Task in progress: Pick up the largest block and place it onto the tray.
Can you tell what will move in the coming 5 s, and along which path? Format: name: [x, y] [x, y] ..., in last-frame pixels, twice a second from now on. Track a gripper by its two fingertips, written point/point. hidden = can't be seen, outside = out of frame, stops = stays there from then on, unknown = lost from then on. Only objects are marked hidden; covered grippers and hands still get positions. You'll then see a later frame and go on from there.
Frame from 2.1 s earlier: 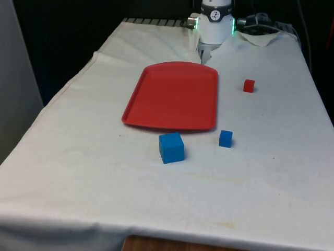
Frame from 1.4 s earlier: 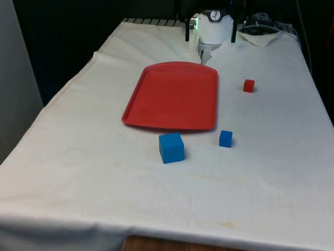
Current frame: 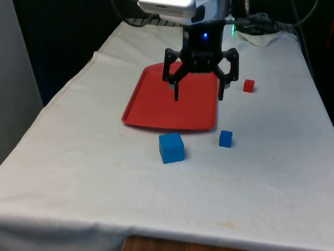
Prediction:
large blue cube: [172, 148] [172, 148] [172, 148] [172, 148] [169, 149] [169, 149] [168, 142] [167, 135] [166, 119] [167, 103] [171, 88]
black two-finger gripper: [176, 100]/[220, 99] [170, 119]/[212, 116] [160, 137]/[199, 133] [149, 151]/[187, 145] [158, 154]/[181, 151] [158, 154]/[181, 151] [156, 147]/[180, 144] [155, 140]/[179, 137] [153, 124]/[178, 121] [154, 108]/[180, 105] [158, 93]/[184, 90]

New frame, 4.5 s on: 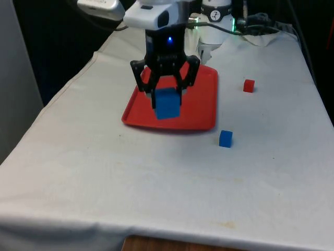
large blue cube: [167, 103] [171, 88] [173, 82] [176, 79] [178, 79] [177, 76] [177, 74] [177, 71] [173, 69] [168, 68] [164, 68]
black two-finger gripper: [154, 108]/[180, 105] [158, 93]/[184, 90] [161, 87]/[186, 84] [164, 85]/[189, 81] [166, 84]/[191, 80] [166, 82]/[189, 77] [167, 79]/[190, 74] [166, 77]/[189, 71] [163, 75]/[185, 70] [158, 74]/[179, 69] [153, 73]/[175, 70]

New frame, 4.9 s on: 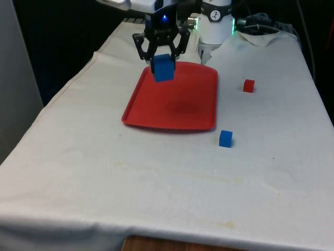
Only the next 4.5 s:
large blue cube: [163, 68] [165, 70] [171, 76] [178, 82] [181, 88] [176, 93] stops
black two-finger gripper: [153, 73]/[174, 69] [154, 75]/[175, 72] [161, 80]/[181, 78] [168, 85]/[187, 84] [171, 92]/[190, 90] [166, 95]/[186, 95] [161, 93]/[190, 94] [160, 88]/[190, 88] [158, 83]/[190, 83] [157, 79]/[190, 79]

